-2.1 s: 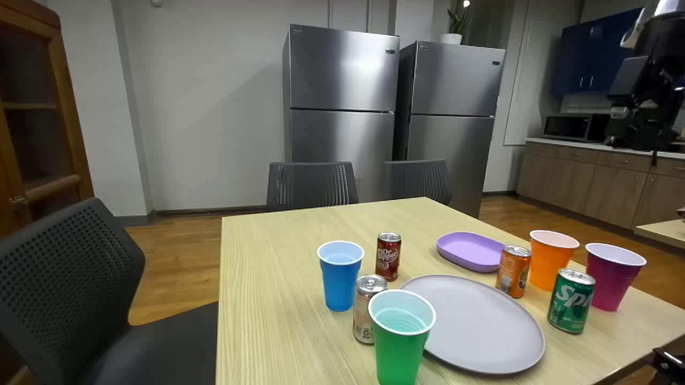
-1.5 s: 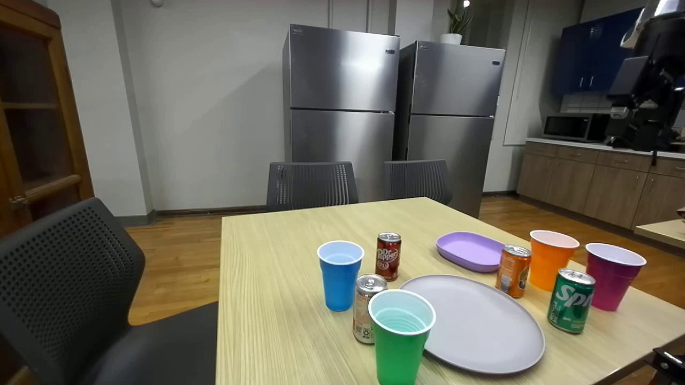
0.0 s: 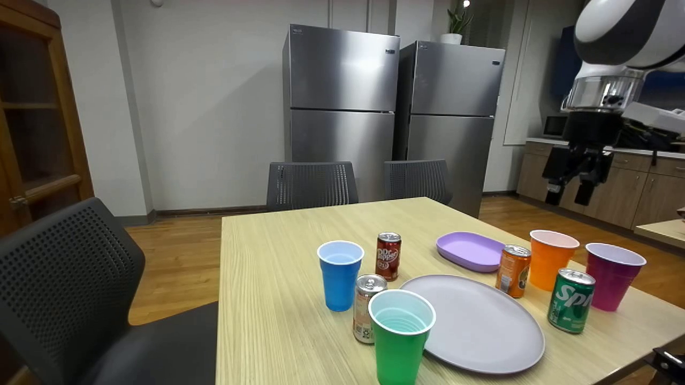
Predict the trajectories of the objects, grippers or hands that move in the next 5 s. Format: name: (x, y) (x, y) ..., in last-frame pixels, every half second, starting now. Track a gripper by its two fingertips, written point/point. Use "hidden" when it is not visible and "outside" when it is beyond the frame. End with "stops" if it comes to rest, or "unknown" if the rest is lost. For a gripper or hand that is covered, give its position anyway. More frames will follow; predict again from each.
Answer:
orange Fanta can: (514, 272) (514, 272) (514, 272) (514, 272) (514, 272) (514, 272) (515, 272) (517, 270) (511, 259) (502, 253) (494, 249)
gripper: (579, 203)/(555, 205) (569, 228)/(544, 233) (557, 244)/(530, 252) (547, 257)/(518, 265) (535, 259)/(506, 267) (523, 260)/(505, 266) (524, 260)/(505, 266) (526, 259)/(507, 264) (520, 247)/(501, 252) (511, 243)/(493, 248) (504, 237)/(486, 242)

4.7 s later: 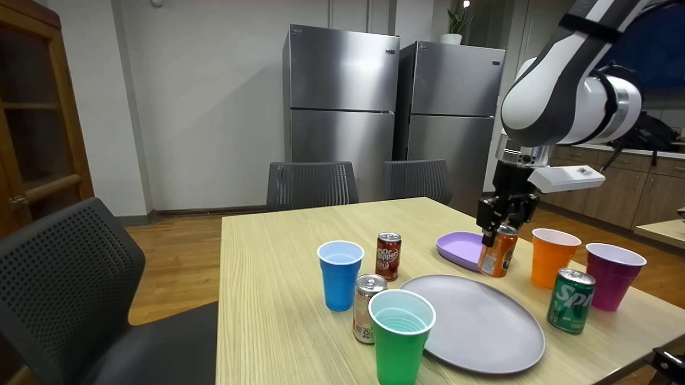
orange Fanta can: (498, 251) (491, 246) (485, 241) (478, 236) (474, 234) (469, 232) stops
gripper: (507, 240)/(489, 246) (499, 231)/(481, 236) (489, 228)/(472, 232) (487, 229)/(470, 232) (483, 229)/(466, 232) (478, 225)/(461, 228) (475, 223)/(458, 225) (475, 223)/(458, 225) (476, 223)/(458, 226) (483, 222)/(458, 225) (488, 215)/(462, 218)

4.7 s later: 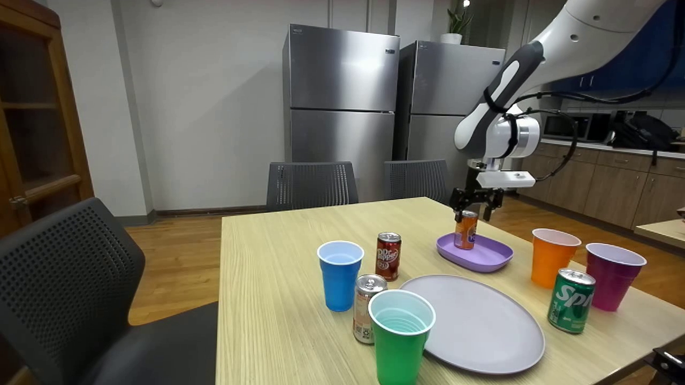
orange plastic cup: (553, 258) (553, 258) (553, 258) (553, 258) (553, 258) (553, 258) (553, 258) (553, 258) (554, 258) (552, 255) (545, 246)
gripper: (485, 220)/(460, 223) (491, 212)/(465, 215) (503, 209)/(475, 211) (527, 211)/(496, 212) (551, 219)/(517, 220) (557, 228)/(522, 229) (558, 235)/(524, 237) (554, 243)/(524, 245) (542, 245)/(531, 245) (541, 244)/(540, 244) (539, 237)/(537, 237)

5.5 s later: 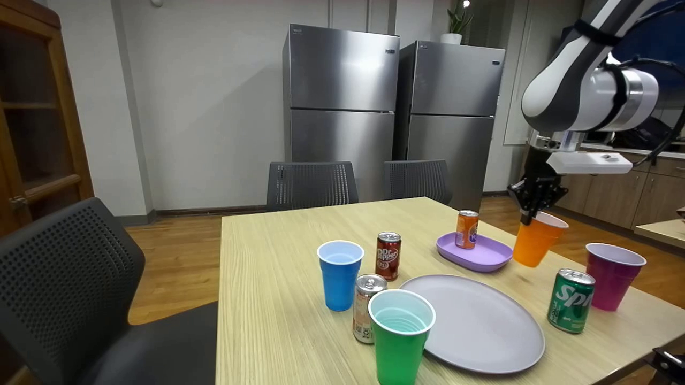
orange plastic cup: (537, 237) (522, 233) (507, 232) (500, 238) (503, 252) (501, 259) (506, 271) (512, 278) (516, 282) (516, 286) (514, 288)
gripper: (528, 224)/(526, 224) (515, 218)/(513, 218) (499, 216)/(498, 216) (491, 221)/(489, 221) (494, 234)/(493, 235) (493, 241)/(492, 241) (498, 254)/(496, 255) (503, 262)/(502, 262) (507, 267)/(506, 268) (511, 267)/(504, 272) (516, 258)/(496, 270)

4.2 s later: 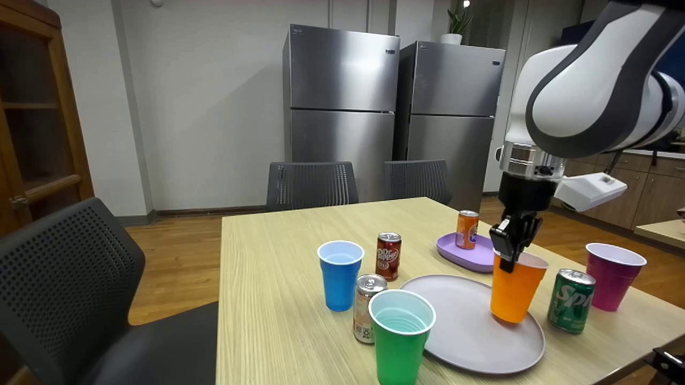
gripper: (508, 269)/(507, 270) (513, 264)/(501, 273) (514, 251)/(489, 264) (507, 230)/(479, 237) (524, 216)/(495, 220) (558, 219)/(528, 223) (582, 224)/(552, 229) (597, 242)/(566, 248) (603, 261)/(573, 269) (601, 270)/(570, 278) (597, 275)/(567, 284)

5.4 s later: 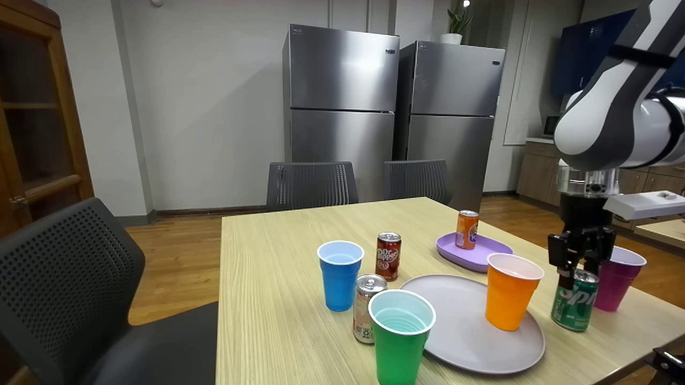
green Sprite can: (575, 299) (569, 294) (548, 269) (526, 249) (503, 244) (481, 239) (466, 236) (462, 236) (458, 235) stops
gripper: (589, 282)/(569, 288) (583, 278)/(564, 284) (564, 255)/(545, 259) (538, 230)/(519, 233) (510, 224)/(493, 227) (488, 226)/(471, 228) (475, 227)/(459, 229) (469, 227)/(454, 229) (468, 226)/(452, 228) (472, 222)/(449, 225) (470, 218)/(447, 221)

